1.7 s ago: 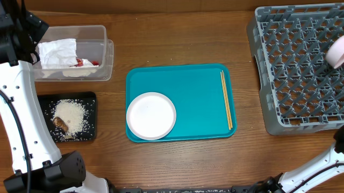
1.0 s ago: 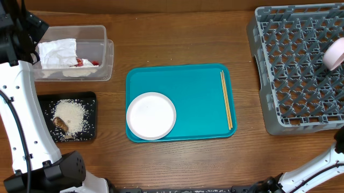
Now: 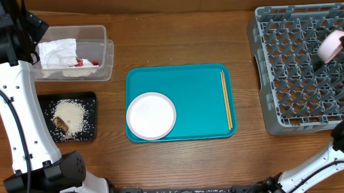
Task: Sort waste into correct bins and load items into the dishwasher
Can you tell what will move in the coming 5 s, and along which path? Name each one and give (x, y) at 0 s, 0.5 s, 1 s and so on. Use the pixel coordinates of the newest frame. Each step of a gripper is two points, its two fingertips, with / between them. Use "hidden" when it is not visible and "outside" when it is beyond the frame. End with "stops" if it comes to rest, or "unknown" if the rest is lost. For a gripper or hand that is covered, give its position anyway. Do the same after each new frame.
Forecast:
small pink bowl: (331, 46) (336, 55) (341, 63) (339, 73) stops
robot's right gripper: outside outside outside outside (336, 47)/(337, 48) (231, 55)/(255, 61) (209, 78)/(222, 77) (210, 99)/(224, 98) (214, 99)/(227, 98) stops

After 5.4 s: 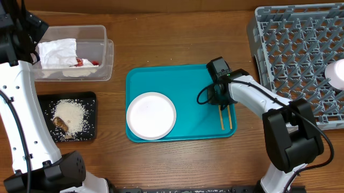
wooden chopstick: (219, 101) (219, 92) (291, 43) (286, 45) hidden hidden hidden hidden hidden hidden hidden
wooden chopstick: (227, 100) (227, 100) (227, 100) (227, 100) (227, 100) (227, 100) (227, 100) (227, 100) (224, 100) (253, 59) (287, 36)
robot's right gripper: (218, 100)/(220, 100) (220, 87)/(221, 87) (295, 42)/(295, 42) (287, 42)/(287, 42) (261, 51)/(273, 50) (260, 58)/(271, 59) (227, 76)/(235, 77) (220, 97)/(229, 96) (224, 97)/(225, 97) (240, 60)/(240, 60) (294, 28)/(294, 28)

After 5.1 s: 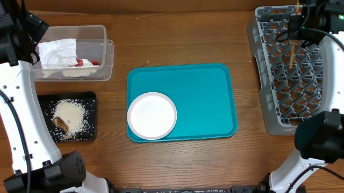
pale pink plate: (152, 116) (152, 116) (152, 116) (152, 116) (152, 116) (153, 116) (160, 109) (213, 67) (277, 18) (280, 22) (275, 24)
robot's right gripper: (295, 28)/(295, 28) (275, 40)/(283, 40) (264, 47)/(272, 49) (199, 67)/(219, 68) (171, 103)/(185, 100) (173, 109)/(185, 108) (177, 113)/(177, 113) (244, 50)/(244, 50) (318, 25)/(318, 25) (308, 31)/(308, 31) (282, 28)/(297, 32)

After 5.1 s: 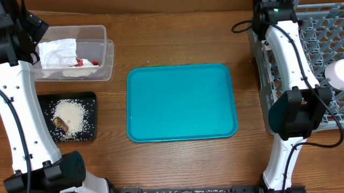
robot's right gripper: (273, 28)/(299, 33) (275, 32)/(308, 47) (244, 81)/(280, 90) (235, 124)/(269, 132) (231, 121)/(264, 128) (240, 107)/(272, 113) (262, 108)/(290, 113) (263, 106)/(289, 111) (260, 103)/(288, 103) (252, 107)/(280, 106) (252, 108)/(280, 107)

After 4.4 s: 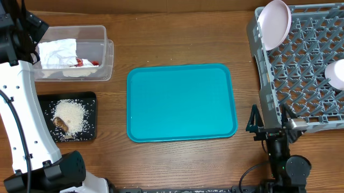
robot's left gripper: (11, 56)/(30, 26) (11, 56)/(30, 26) (11, 56)/(30, 26) (11, 56)/(30, 26) (26, 83)/(50, 56) (58, 93)/(86, 73) (93, 116)/(118, 106) (103, 112)/(127, 107) (104, 118)/(128, 114) (99, 116)/(125, 114) (95, 114)/(123, 113)

